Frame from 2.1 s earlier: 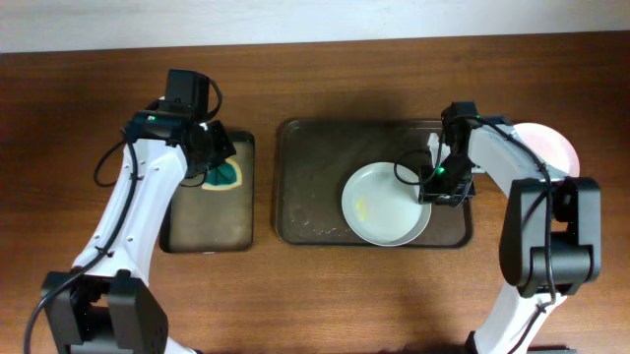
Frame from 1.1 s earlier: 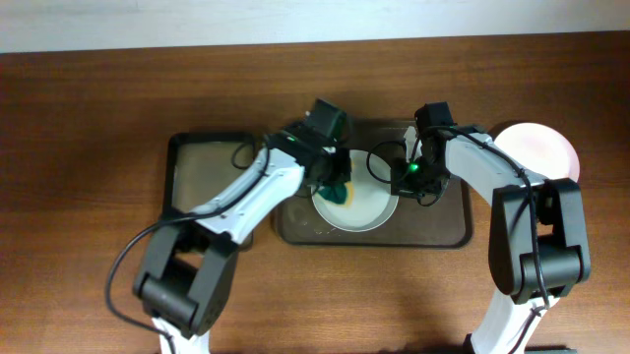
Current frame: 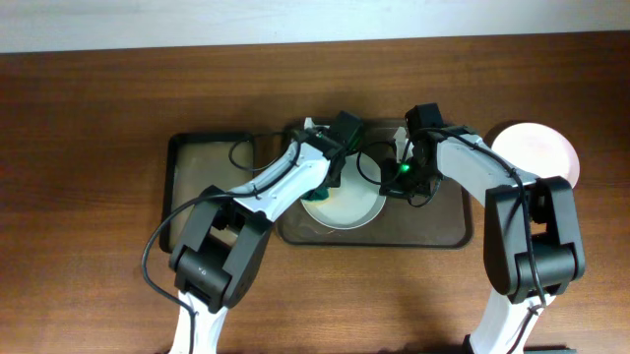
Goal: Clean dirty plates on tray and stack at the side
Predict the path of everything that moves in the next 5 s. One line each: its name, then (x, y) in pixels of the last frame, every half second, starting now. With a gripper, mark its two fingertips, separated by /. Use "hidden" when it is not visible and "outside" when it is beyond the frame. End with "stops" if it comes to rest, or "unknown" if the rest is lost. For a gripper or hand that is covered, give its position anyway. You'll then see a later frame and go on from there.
pale white plate: (344, 189) (347, 190) (351, 192) (352, 183) (359, 167) (372, 154) (384, 134) (446, 131) (487, 141) (522, 156) (534, 160)
green and yellow sponge: (318, 190) (306, 180) (293, 171) (259, 165) (218, 176) (212, 189) (210, 183) stops
robot's left gripper: (309, 173)/(309, 173) (344, 157)/(344, 157) (315, 172)/(315, 172) (241, 132)/(241, 132) (214, 166)/(216, 165) (189, 169)/(231, 149) (173, 138)/(219, 116) stops
robot's right gripper: (384, 192)/(384, 192) (388, 193)/(388, 193) (386, 191)/(386, 191) (401, 182)/(401, 182) (389, 151)/(389, 151) (399, 131)/(399, 131) (396, 115)/(396, 115) (472, 132)/(472, 132) (580, 169)/(580, 169) (574, 172)/(586, 184) (555, 148)/(596, 183)

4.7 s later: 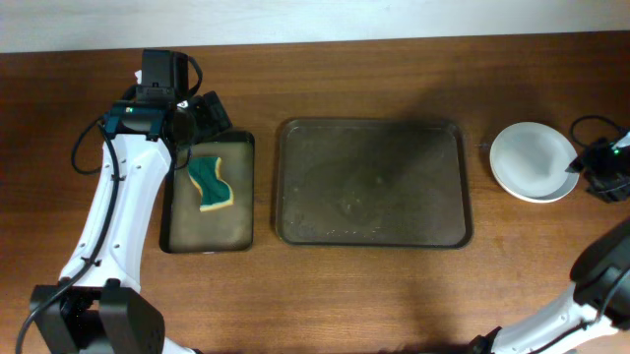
robot's right gripper: (568, 169)/(588, 188) (506, 158)/(552, 183) (475, 187)/(521, 206) (473, 187)/(518, 207) (475, 187)/(520, 207) (424, 191)/(478, 173) (410, 212)/(459, 187) (400, 235)/(445, 206) (397, 239)/(442, 212) (399, 232)/(445, 209) (410, 227)/(458, 211)

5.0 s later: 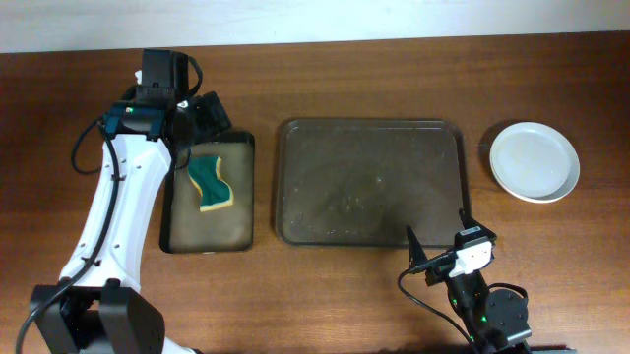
robot's left gripper: (173, 138)/(219, 116) (173, 138)/(219, 116) (173, 138)/(219, 116) (173, 138)/(219, 116) (173, 138)/(219, 116) (173, 144)/(219, 122) (174, 153)/(226, 151) (176, 201)/(229, 207) (169, 224)/(221, 225) (160, 222)/(215, 222) (153, 226)/(208, 223)
robot's right gripper: (410, 227)/(458, 211) (410, 226)/(459, 211) (433, 217)/(484, 210) (446, 214)/(498, 211) stops

